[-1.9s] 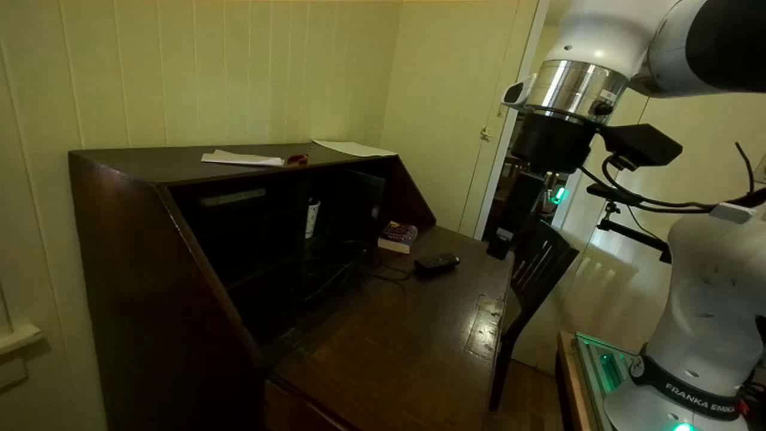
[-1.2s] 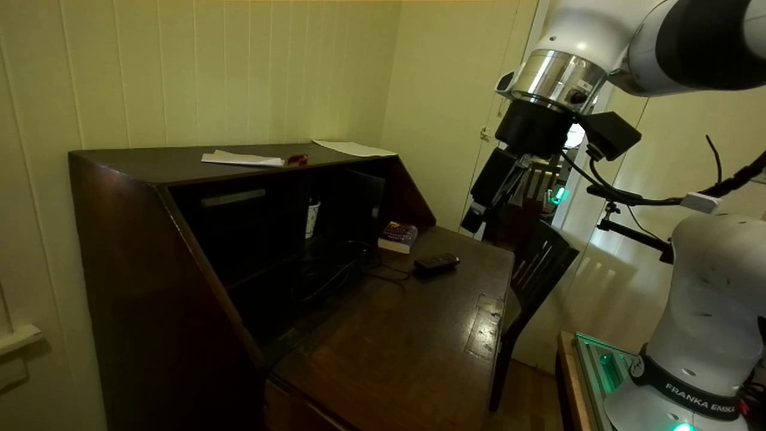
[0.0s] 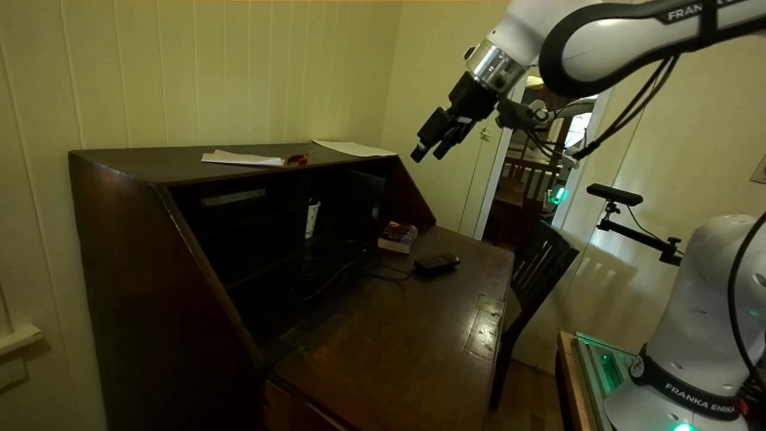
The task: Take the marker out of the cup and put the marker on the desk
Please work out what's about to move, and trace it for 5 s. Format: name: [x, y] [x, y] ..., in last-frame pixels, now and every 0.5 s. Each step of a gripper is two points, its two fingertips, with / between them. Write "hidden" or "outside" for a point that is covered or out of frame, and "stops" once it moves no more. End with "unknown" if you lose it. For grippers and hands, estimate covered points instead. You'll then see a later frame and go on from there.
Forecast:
gripper: [436, 156]/[415, 159] [421, 165]/[398, 167] [413, 161]/[391, 166] [418, 169]/[398, 176] [416, 168]/[395, 175] [393, 173]/[372, 180] [370, 186]/[346, 196] [370, 205]/[346, 215] [364, 206]/[342, 215] [353, 184]/[329, 191] [346, 185]/[322, 193]

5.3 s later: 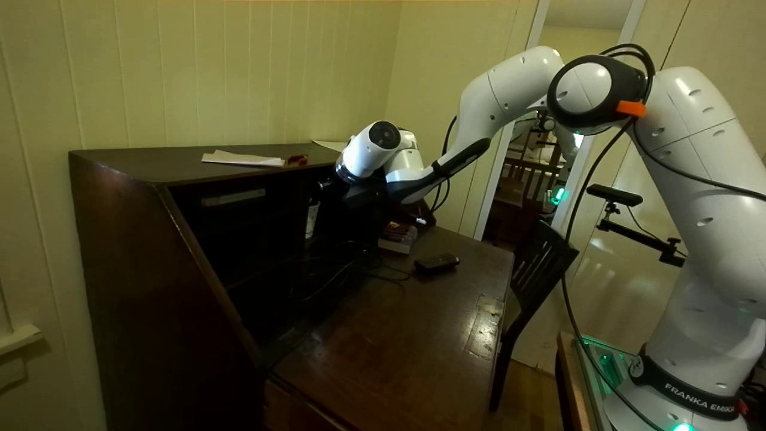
gripper: [339, 188]/[316, 196] [337, 194]/[314, 205] [339, 184]/[317, 194] [339, 183]/[315, 189] [344, 195]/[319, 199] [343, 197]/[318, 201] [340, 191]/[315, 194] [339, 194]/[314, 197] [337, 197]/[313, 202] [335, 194]/[311, 200] [325, 195]/[312, 199]

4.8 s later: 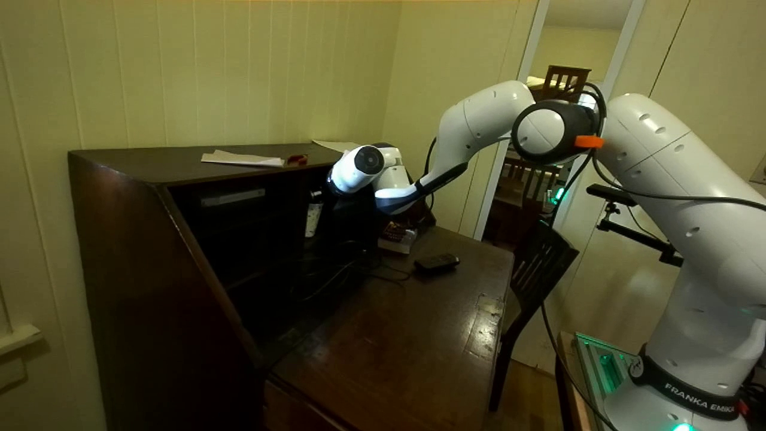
white patterned paper cup: [311, 219] [322, 220] [333, 225] [340, 231] stops
gray marker with black cap: [312, 208] [321, 209] [332, 209] [341, 206] [348, 190] [344, 153] [340, 116] [337, 90] hidden hidden hidden
gripper: [330, 195]/[312, 200] [320, 193]/[313, 196] [325, 192]/[320, 194] [332, 192]/[327, 194] [345, 171]/[341, 173] [354, 150]/[349, 152] [344, 91]/[339, 92] [341, 66]/[335, 65] [343, 81]/[337, 82] [330, 103]/[326, 106] [321, 120]/[314, 126]

